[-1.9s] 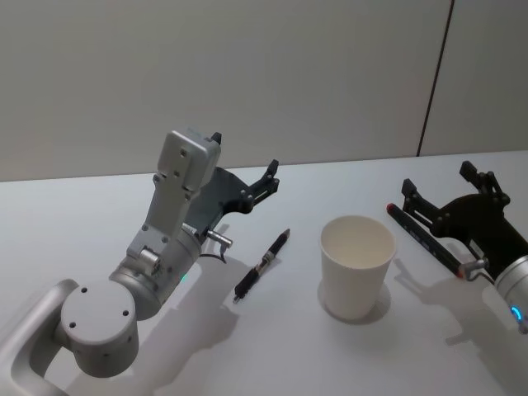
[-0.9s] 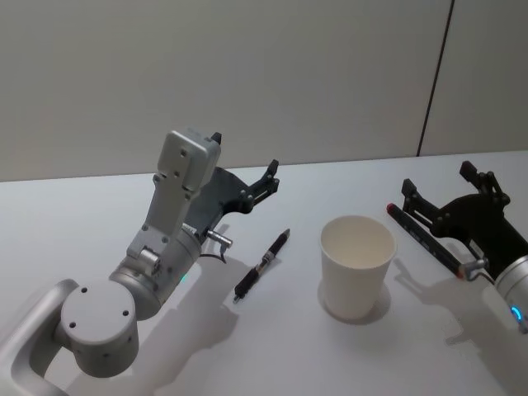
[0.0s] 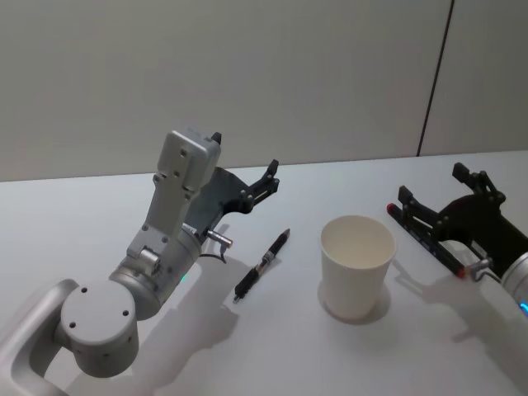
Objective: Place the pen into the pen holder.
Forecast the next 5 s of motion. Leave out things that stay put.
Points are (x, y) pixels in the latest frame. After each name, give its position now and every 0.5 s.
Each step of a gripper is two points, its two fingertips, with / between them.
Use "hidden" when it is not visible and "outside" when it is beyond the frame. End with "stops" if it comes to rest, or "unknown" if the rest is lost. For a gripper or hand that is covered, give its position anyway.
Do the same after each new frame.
robot's right gripper: (401, 189)/(454, 167) (413, 199)/(457, 171) (389, 204)/(427, 177) (379, 213)/(417, 189) (381, 229)/(420, 205) (380, 236)/(420, 212) (382, 234)/(416, 214) (384, 232)/(414, 216) (386, 232)/(412, 217) (389, 231)/(410, 218) (393, 228)/(406, 221)

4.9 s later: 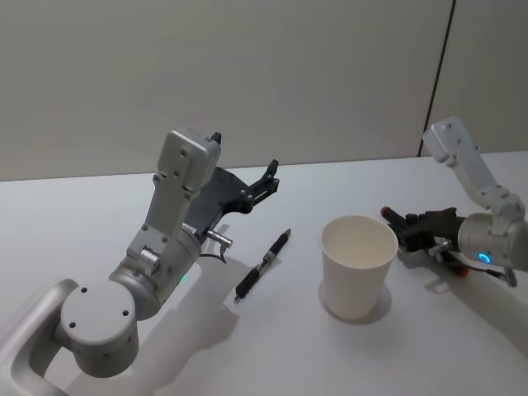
black marker with red ends: (425, 242) (422, 244) (422, 244) (422, 244) (414, 234) (394, 208) (368, 158) (358, 126) (349, 95) (347, 126) (344, 157)
robot's right gripper: (392, 229)/(408, 220) (397, 227)/(405, 222) (397, 227)/(404, 222) (397, 227)/(404, 222) (396, 226)/(403, 221) (371, 195)/(378, 190) (347, 142)/(354, 137) (329, 92)/(337, 86) (327, 71)/(335, 64) (335, 96)/(343, 88) (323, 134)/(330, 126)

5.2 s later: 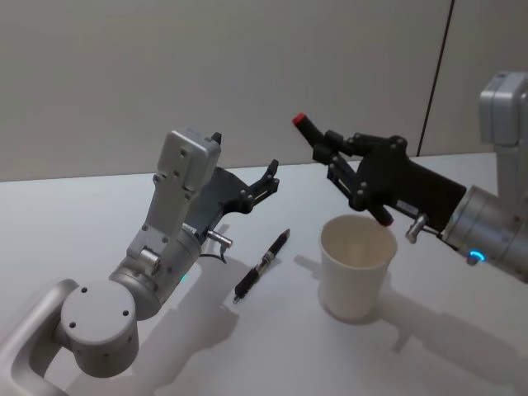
black marker with red ends: (343, 170) (329, 184) (328, 187) (335, 192) (341, 231) (344, 259) stops
robot's right gripper: (318, 146)/(326, 137) (303, 163)/(310, 154) (300, 167)/(307, 158) (309, 171)/(317, 163) (306, 177)/(321, 160) (297, 188)/(330, 151) (299, 183)/(339, 140) (343, 132)/(389, 90) (397, 98)/(452, 62) (451, 83)/(515, 54) (455, 101)/(519, 77)

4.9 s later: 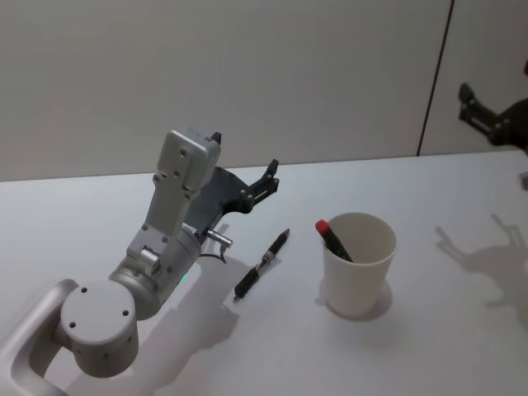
robot's right gripper: (462, 89)/(526, 63) (417, 163)/(475, 144) (406, 183)/(462, 165) stops

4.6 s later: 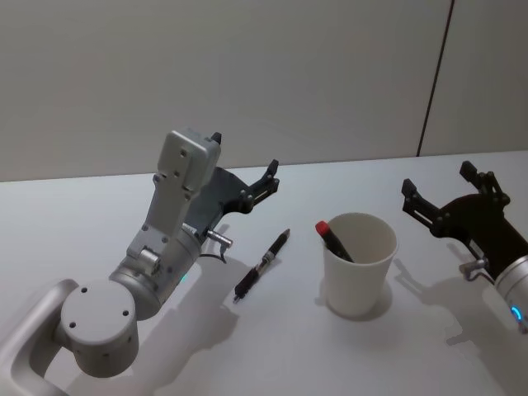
robot's left gripper: (219, 139)/(272, 166) (219, 139)/(272, 166) (219, 145)/(272, 171) (218, 171)/(270, 196) (217, 194)/(267, 217) (218, 212)/(267, 233) (225, 226)/(273, 248) (229, 233)/(277, 255) stops

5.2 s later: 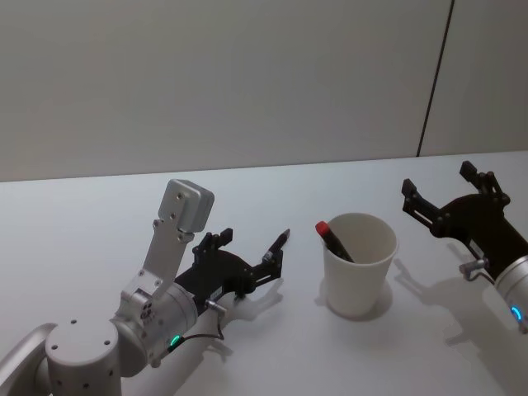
robot's left gripper: (231, 236)/(278, 258) (231, 236)/(278, 258) (231, 236)/(278, 258) (220, 250)/(267, 270) (207, 260)/(254, 280) (217, 250)/(264, 277) (229, 254)/(275, 283) (229, 258)/(275, 286) (230, 269)/(275, 297) (225, 274)/(271, 300) (230, 278)/(264, 297)

